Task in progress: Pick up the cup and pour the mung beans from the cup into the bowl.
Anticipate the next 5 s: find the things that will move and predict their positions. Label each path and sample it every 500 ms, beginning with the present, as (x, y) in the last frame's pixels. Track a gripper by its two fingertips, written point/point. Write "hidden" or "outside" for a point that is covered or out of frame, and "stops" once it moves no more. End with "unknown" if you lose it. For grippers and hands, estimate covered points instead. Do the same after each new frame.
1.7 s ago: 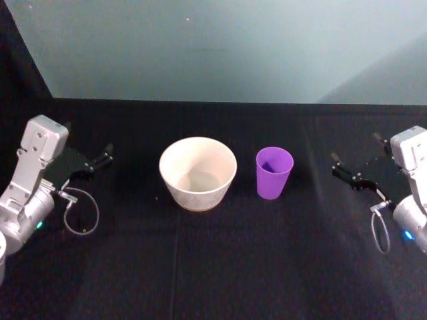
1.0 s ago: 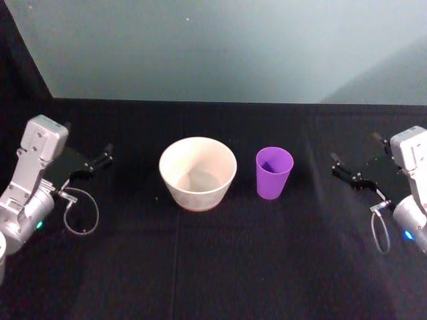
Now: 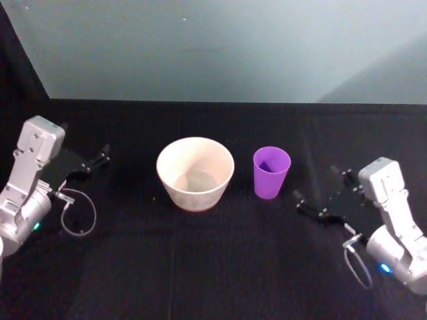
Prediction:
purple cup: (270, 173) (270, 173) (270, 173) (271, 171) (275, 158) (278, 139) stops
robot's right gripper: (297, 193)/(331, 169) (264, 191)/(297, 169) (252, 176)/(285, 157) (252, 171)/(279, 157) (258, 155)/(283, 142) (259, 138)/(284, 124) stops

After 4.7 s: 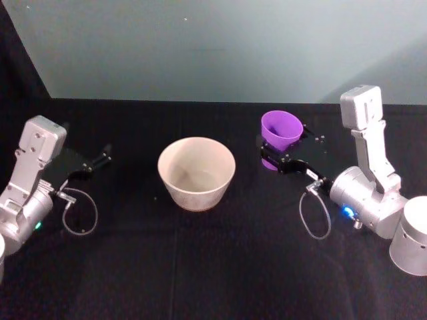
purple cup: (279, 139) (279, 139) (280, 139) (280, 139) (280, 139) (273, 137) (257, 133) (238, 128) (224, 129) (218, 131) (216, 134)
robot's right gripper: (259, 138)/(284, 124) (259, 138)/(284, 124) (259, 138)/(284, 124) (259, 138)/(284, 124) (259, 138)/(284, 124) (255, 138)/(281, 120) (237, 137)/(257, 110) (220, 137)/(232, 106) (213, 141)/(216, 110) (210, 144)/(206, 115) (210, 147)/(203, 118)

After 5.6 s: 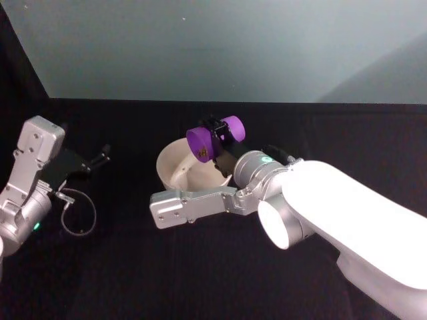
mung beans: (204, 153) (203, 153) (202, 155) (201, 156) (201, 159) (200, 169) (199, 173) (197, 175) (195, 177) stops

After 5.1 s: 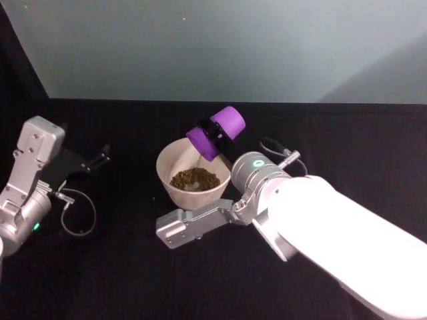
purple cup: (215, 134) (213, 133) (211, 133) (230, 127) (249, 122) (265, 119) (268, 127) (274, 125) (273, 138) (271, 154) (270, 167)
robot's right gripper: (215, 146)/(198, 124) (218, 144)/(194, 128) (217, 145)/(192, 131) (222, 115)/(214, 85) (235, 107)/(254, 77) (246, 127)/(272, 111) (247, 127)/(272, 112) (253, 122)/(279, 107) (258, 146)/(281, 131) (254, 163)/(276, 149) (249, 166)/(277, 149)

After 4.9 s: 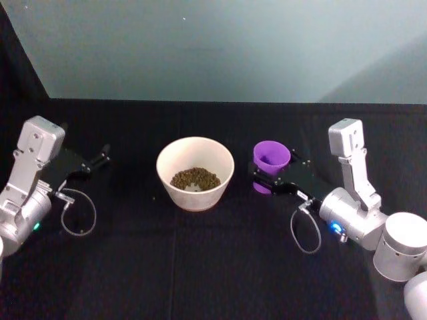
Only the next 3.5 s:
robot's right gripper: (251, 164)/(276, 149) (249, 163)/(280, 144) (253, 138)/(287, 118) (300, 115)/(340, 101) (314, 145)/(351, 132) stops

